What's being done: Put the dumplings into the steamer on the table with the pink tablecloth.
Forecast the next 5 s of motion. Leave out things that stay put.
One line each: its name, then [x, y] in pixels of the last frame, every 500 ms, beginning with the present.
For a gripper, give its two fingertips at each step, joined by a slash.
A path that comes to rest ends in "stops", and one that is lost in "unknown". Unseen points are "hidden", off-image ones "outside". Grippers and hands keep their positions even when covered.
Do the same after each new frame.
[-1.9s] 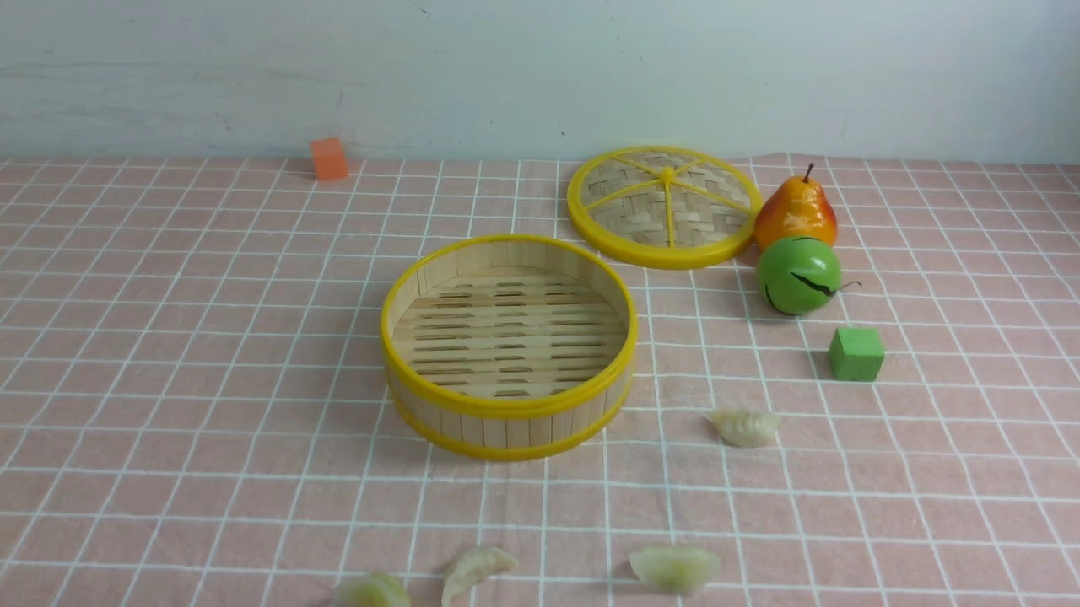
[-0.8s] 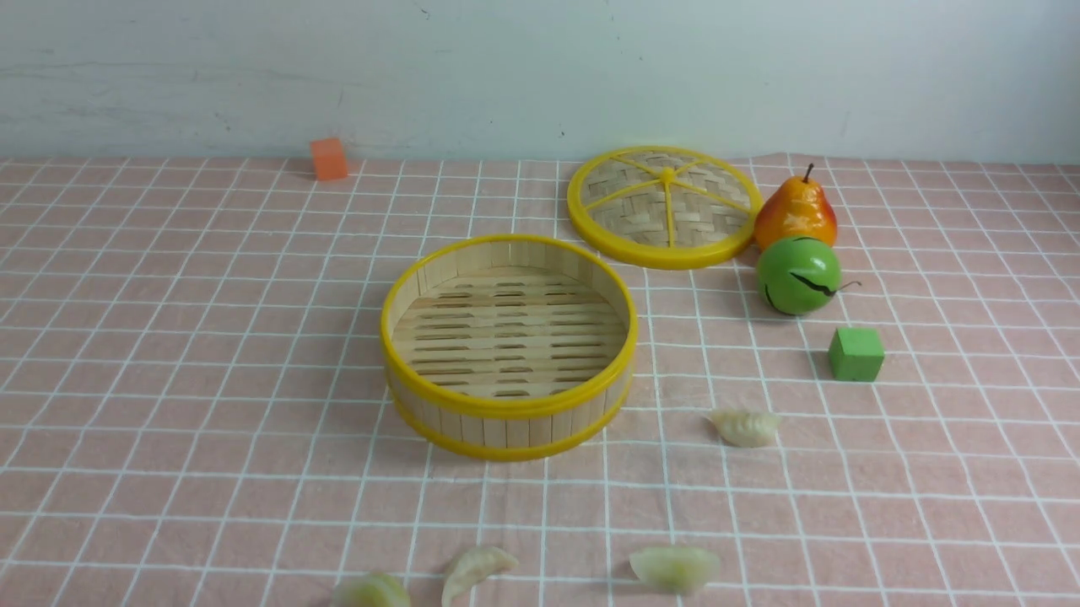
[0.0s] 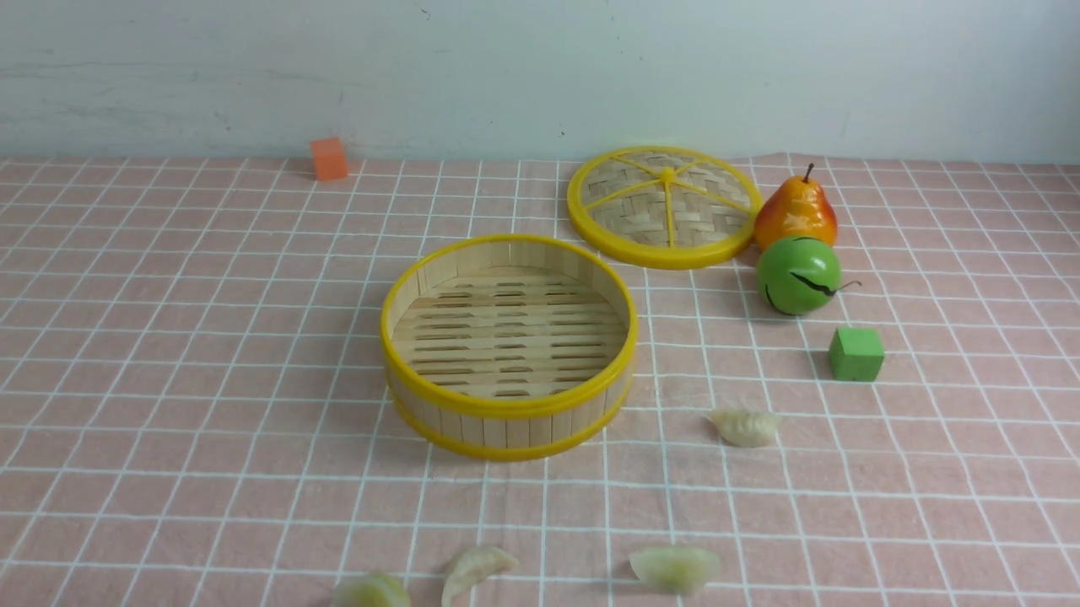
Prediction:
green dumpling: [373, 594] [373, 594] [373, 594] [373, 594] [373, 594] [373, 594] hidden hidden [539, 315] [551, 327] [553, 327]
robot's left gripper: outside outside/[105, 605] [53, 545]/[58, 533] [87, 483]/[87, 483] [273, 569]/[275, 577] [390, 555]/outside [394, 586]/outside [428, 457]/[449, 478] [554, 287]/[580, 295] [542, 319]/[572, 326] [509, 271]/[556, 284]
robot's right gripper: outside outside outside [971, 483]/[971, 483] outside outside outside outside outside outside outside

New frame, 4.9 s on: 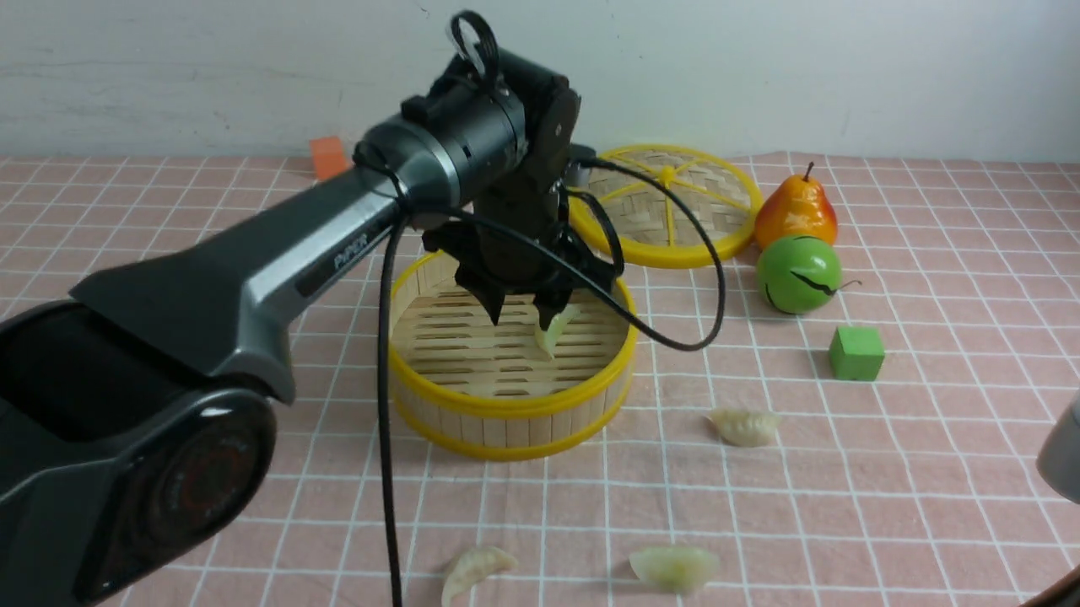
white crescent dumpling: [476, 570] [476, 570] [476, 570] [477, 581] [478, 466] [461, 341] [460, 325] [469, 337] stops
robot's left gripper: [505, 308]/[550, 321] [527, 287]/[583, 308] [440, 516]/[491, 560] [468, 562]/[511, 603] [468, 511]/[490, 529] [439, 272]/[465, 278] [459, 336]/[483, 341] [424, 175]/[481, 183] [295, 71]/[302, 72] [106, 502]/[106, 502] [70, 598]/[70, 598]
robot's right gripper: outside outside outside outside outside outside outside [934, 523]/[937, 518] [769, 541]/[769, 538] [660, 570]/[674, 499] outside/[670, 537]

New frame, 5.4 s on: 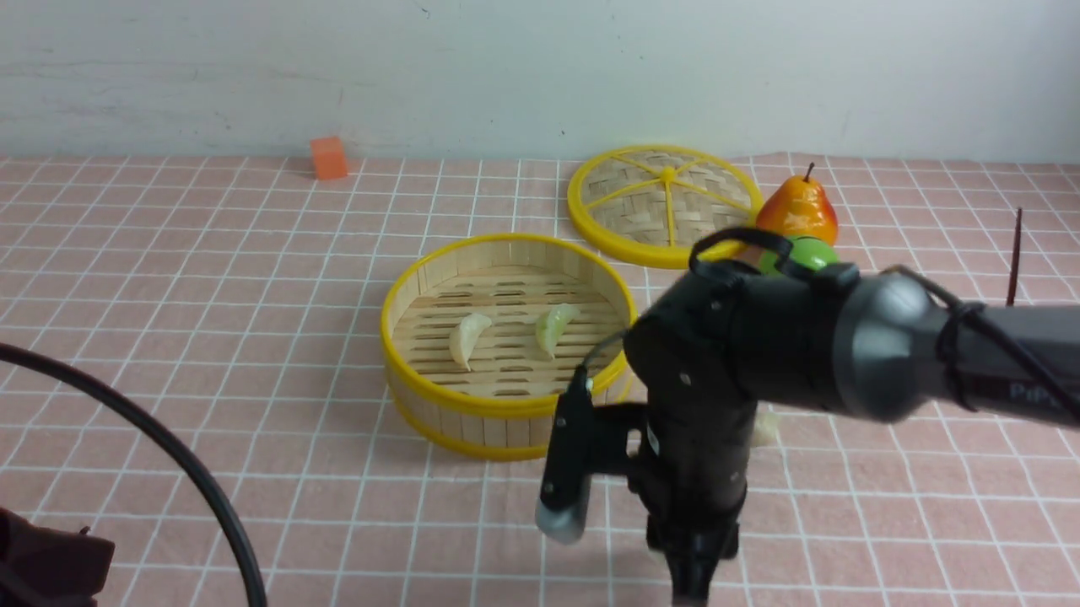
white pleated dumpling: [744, 427] [744, 427] [744, 427] [744, 427] [744, 427] [744, 427] [744, 427] hidden hidden hidden [570, 361]
robot's left gripper: [87, 564]/[88, 564] [98, 543]/[98, 543] [97, 543]/[97, 543] [90, 539]/[91, 539] [88, 538]/[92, 539] [89, 534]/[95, 536] [91, 530]/[97, 531] [91, 530]/[97, 531] [88, 534]/[96, 536] [48, 563]/[58, 565] outside
robot's right gripper: [688, 573]/[690, 535] [496, 322]/[522, 298] [489, 383]/[512, 361] [512, 325]/[565, 270] [759, 357]/[792, 318] [736, 454]/[746, 412] [744, 436]/[750, 415] [565, 273]/[581, 256] [563, 361]/[578, 345] [572, 307]/[606, 277] [701, 207]/[701, 206]

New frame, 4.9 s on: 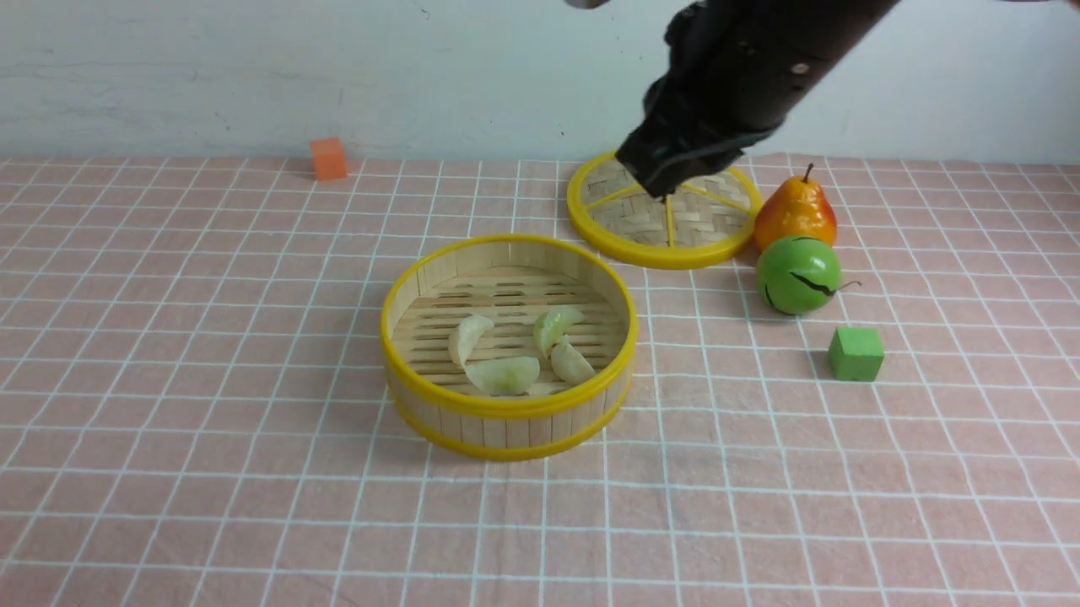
robot's right gripper: [647, 181]/[654, 176] [864, 206]/[866, 205] outside outside outside outside stops

